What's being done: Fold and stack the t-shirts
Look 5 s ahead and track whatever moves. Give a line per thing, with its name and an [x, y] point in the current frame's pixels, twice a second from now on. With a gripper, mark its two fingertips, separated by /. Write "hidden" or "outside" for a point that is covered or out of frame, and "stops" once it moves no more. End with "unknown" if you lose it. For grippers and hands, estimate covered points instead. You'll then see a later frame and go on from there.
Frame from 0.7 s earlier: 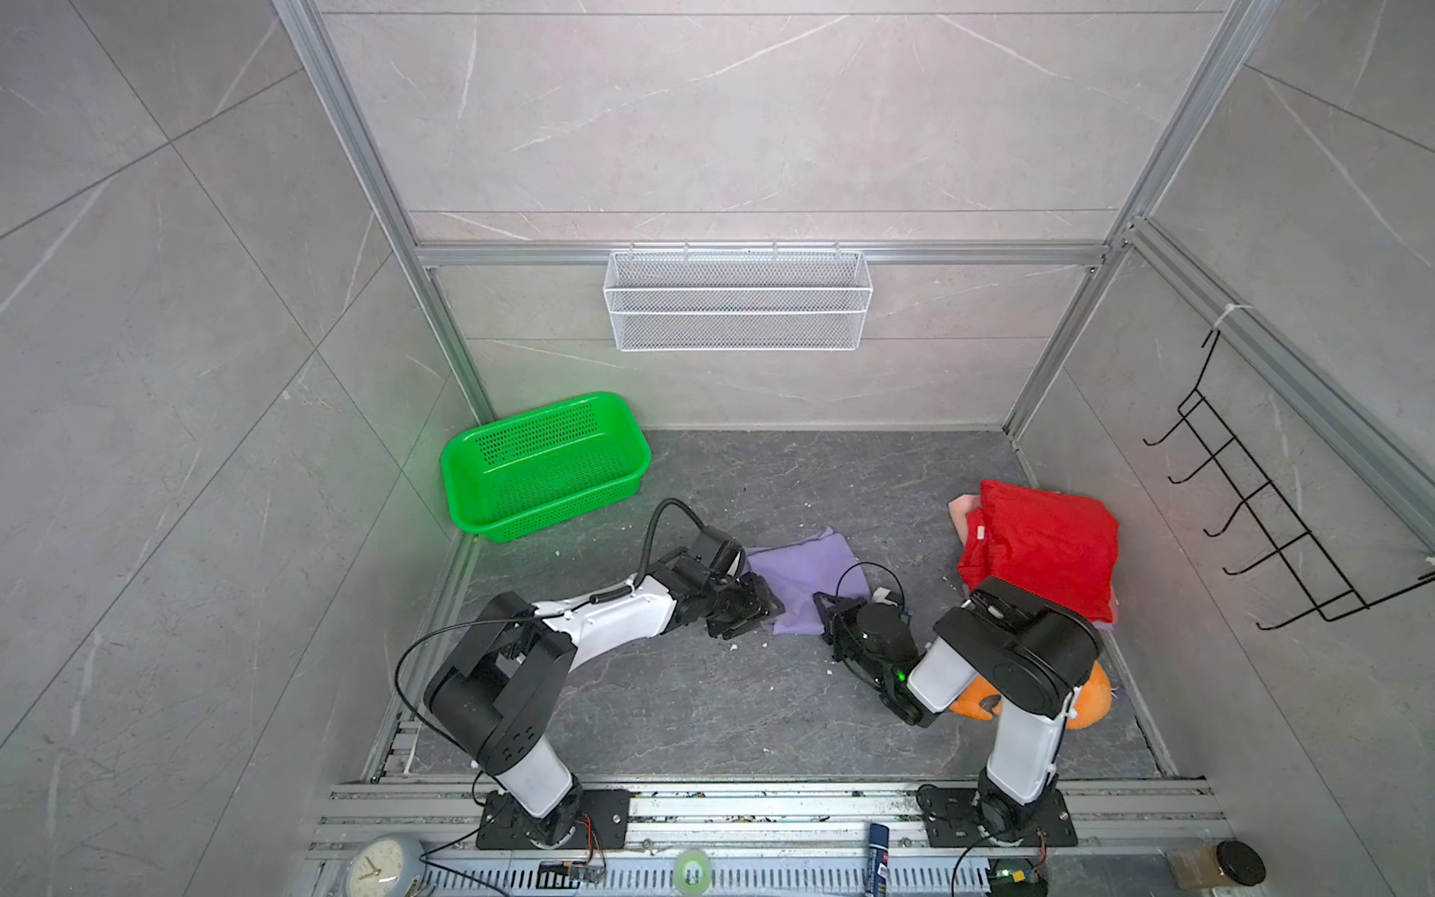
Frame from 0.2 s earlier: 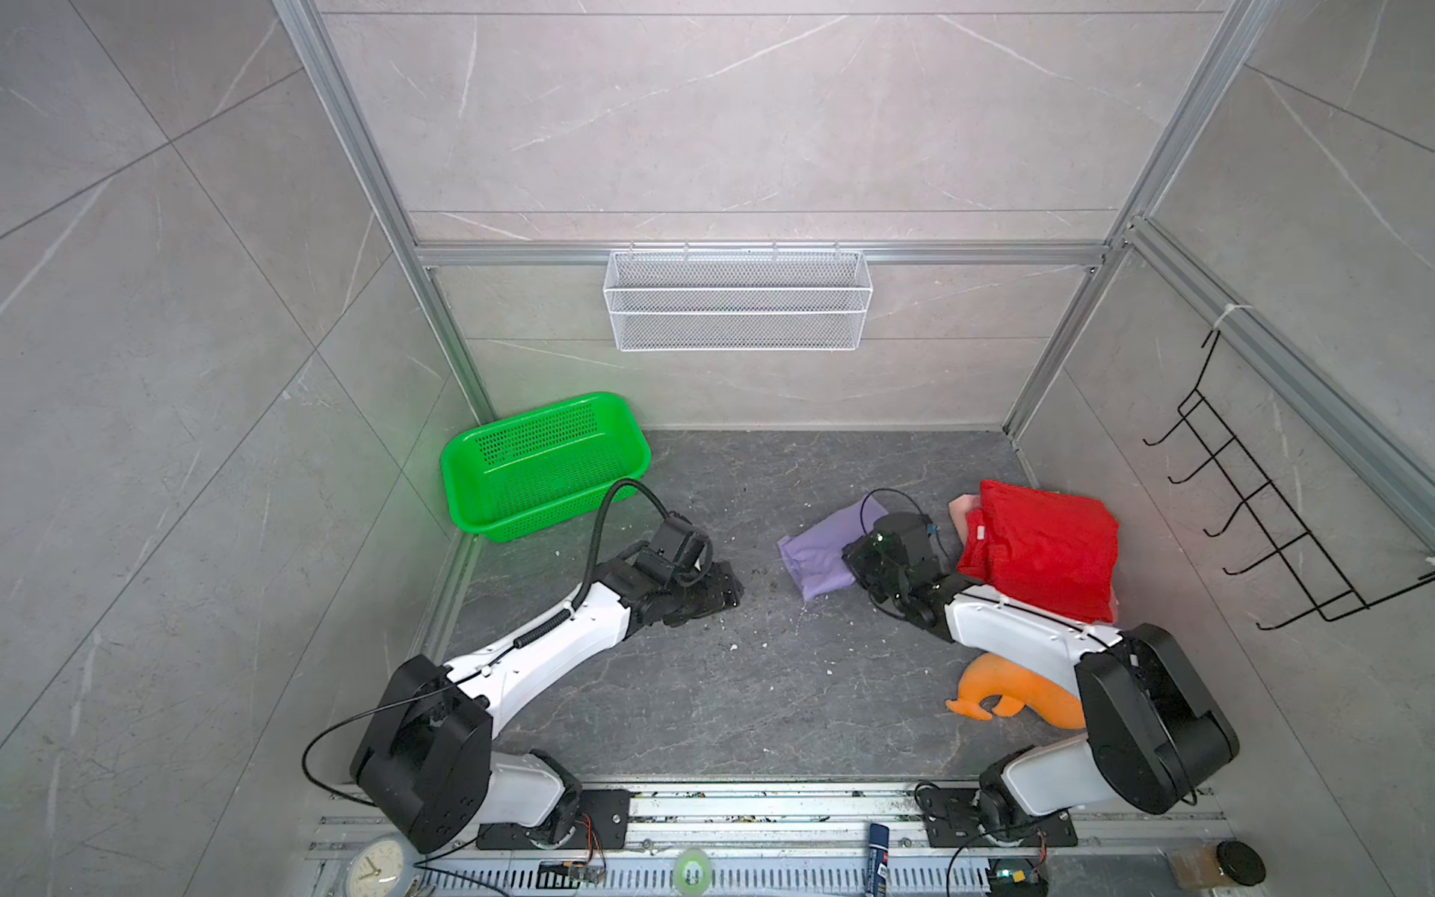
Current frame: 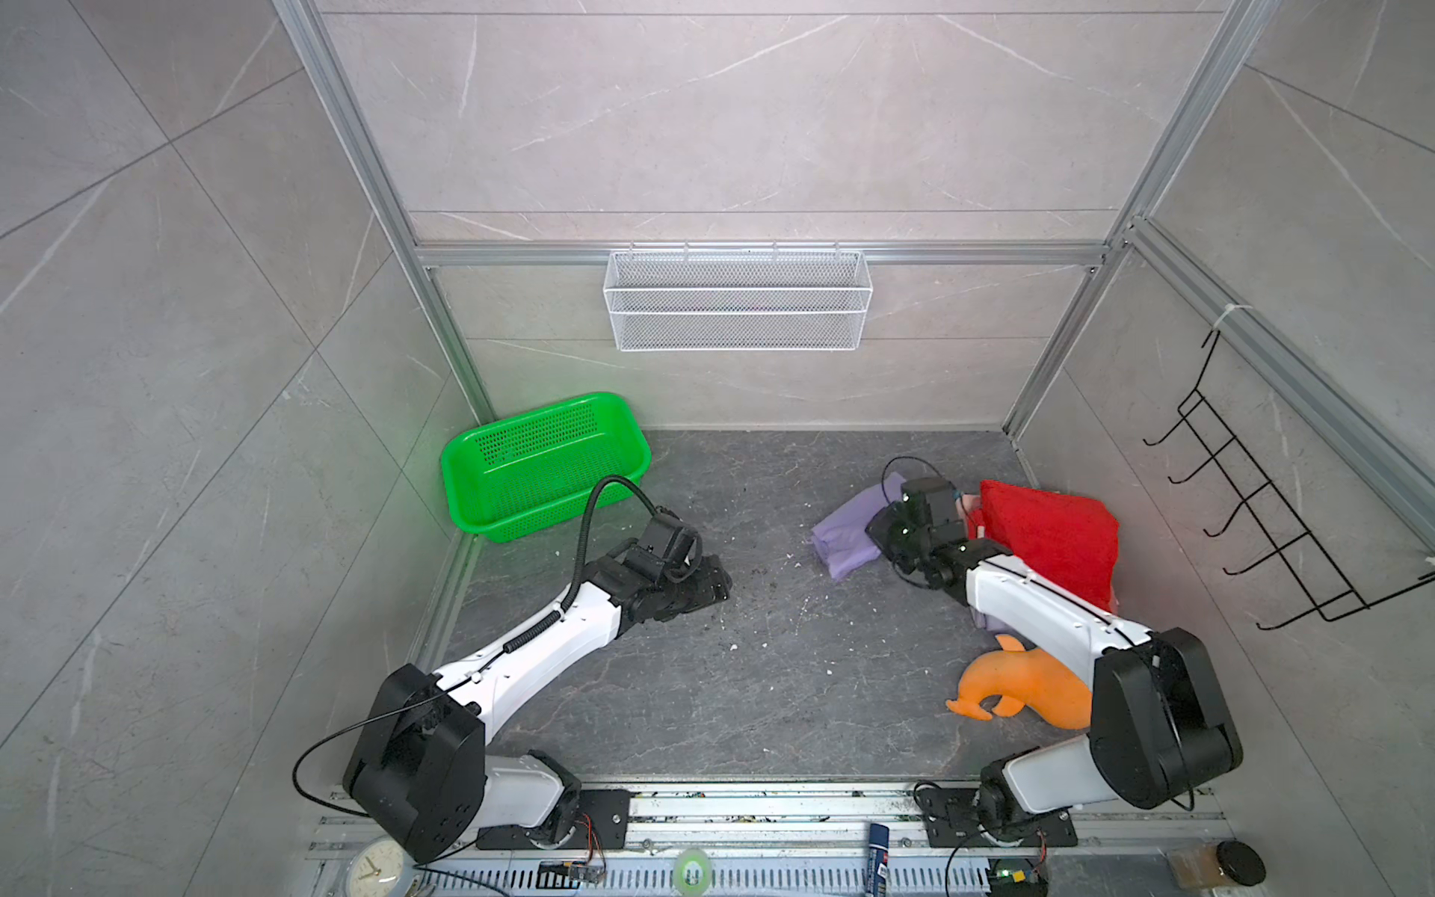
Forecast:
folded purple t-shirt: [865, 525] [975, 504] [1045, 511] [1050, 540] [1050, 542] stops
left gripper: [729, 597]/[726, 581] [733, 599]/[731, 584] [739, 599]/[736, 584] [744, 597]/[740, 583] [743, 596]/[740, 581] [742, 587]/[738, 570] [700, 574]/[697, 553] [624, 584]/[619, 559] [598, 602]/[591, 573] stops
right gripper: [868, 534]/[877, 520] [977, 515]/[986, 502] [1047, 530]/[1056, 518] [1062, 557]/[1073, 547] [1073, 537]/[1085, 525] [1043, 525]/[1053, 513] [967, 514]/[974, 496] [904, 528]/[904, 501] [885, 568]/[885, 539] [898, 581]/[901, 551] [902, 588]/[906, 558]

